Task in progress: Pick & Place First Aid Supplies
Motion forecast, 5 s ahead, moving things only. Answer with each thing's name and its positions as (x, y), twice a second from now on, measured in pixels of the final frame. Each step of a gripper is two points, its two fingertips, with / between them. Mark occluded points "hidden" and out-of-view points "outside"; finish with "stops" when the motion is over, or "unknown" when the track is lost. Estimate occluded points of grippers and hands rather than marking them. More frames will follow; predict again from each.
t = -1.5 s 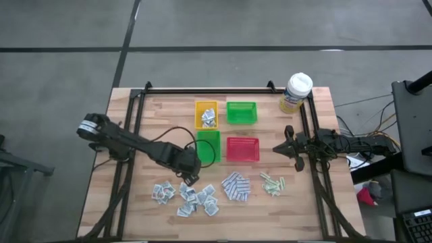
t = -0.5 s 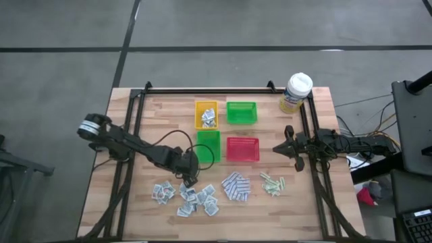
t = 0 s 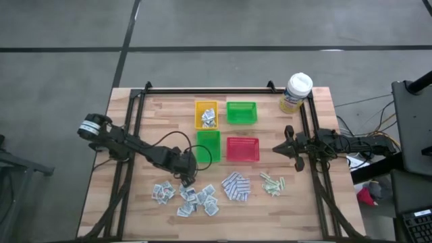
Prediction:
white and blue wipe packet: hidden hidden hidden hidden hidden (206, 106) (207, 110) (207, 115) stops
robot's left gripper: (190, 167)/(192, 173) (189, 168)/(191, 172) (190, 168)/(190, 169) (183, 165)/(183, 165) (210, 163)/(210, 163) (205, 106)/(205, 106) (209, 104)/(209, 104) (208, 108)/(208, 108) (207, 111)/(207, 111) (206, 110)/(208, 110) (193, 105)/(199, 108)

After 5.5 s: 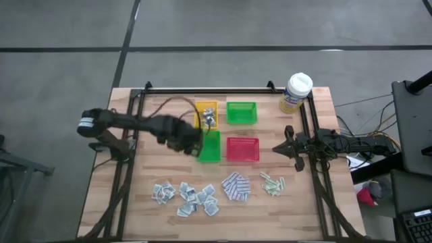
white and blue wipe packet: (192, 198) (192, 198) (192, 198) (192, 198) (192, 198) (192, 197) (192, 196) (190, 192) (191, 190) (200, 183) (203, 158)
robot's left gripper: (183, 148)/(189, 150) (188, 176)/(193, 179) (187, 180)/(186, 187) (183, 178)/(181, 185) (189, 180)/(187, 187) (191, 181)/(188, 188) (190, 183)/(190, 185) (189, 172)/(189, 172) (185, 188)/(185, 188) (208, 178)/(208, 178) (212, 137)/(212, 137)

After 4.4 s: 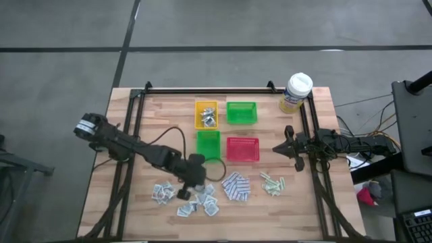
white and blue wipe packet: (199, 188) (203, 163) (206, 137) (210, 111) (209, 108) (208, 111) stops
robot's left gripper: (204, 184)/(204, 184) (215, 146)/(215, 146) (202, 114)/(202, 114) (209, 108)/(209, 108) (208, 105)/(208, 105) (210, 106)/(210, 106) (210, 107)/(210, 107) (202, 96)/(204, 102) (185, 122)/(189, 128) (184, 161)/(188, 166) (187, 169)/(190, 174)

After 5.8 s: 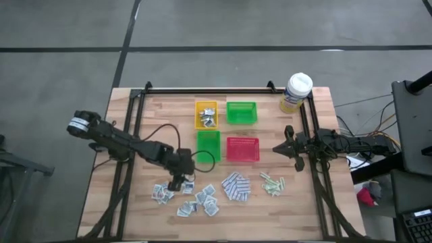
white and blue wipe packet: (188, 188) (188, 188) (189, 187) (191, 184) (196, 183) (201, 181) (205, 167) (208, 133) (209, 113) stops
robot's left gripper: (192, 173)/(190, 180) (194, 172)/(193, 179) (194, 170)/(192, 177) (192, 174)/(192, 174) (187, 155)/(187, 155) (187, 182)/(187, 182) (214, 151)/(214, 151) (202, 120)/(202, 120) (208, 103)/(208, 103) (210, 104)/(210, 104) (207, 109)/(207, 109)

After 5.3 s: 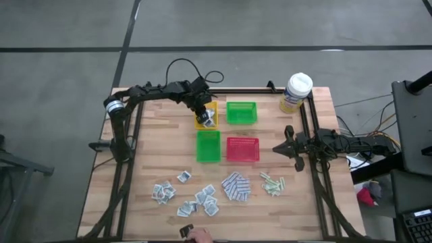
robot's left gripper: (206, 111)/(206, 111) (207, 109)/(208, 110) (192, 98)/(196, 106) (181, 134)/(187, 140) (180, 159)/(187, 164) (190, 162)/(195, 166) (189, 162)/(195, 167) (187, 168)/(192, 174) (184, 170)/(189, 176) (178, 170)/(182, 177) (176, 170)/(181, 176)

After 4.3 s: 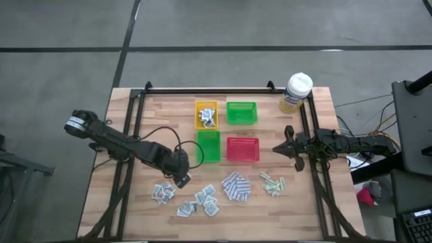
white and blue wipe packet: (184, 177) (184, 177) (184, 177) hidden hidden hidden hidden hidden hidden (203, 154) (211, 125)
robot's left gripper: (180, 170)/(185, 176) (176, 170)/(180, 177) (178, 169)/(183, 175) (180, 170)/(185, 177) (181, 171)/(185, 178) (182, 172)/(185, 177) (184, 173)/(184, 174) (183, 170)/(183, 170) (185, 169)/(185, 169) (204, 149)/(204, 149) (205, 120)/(205, 120)

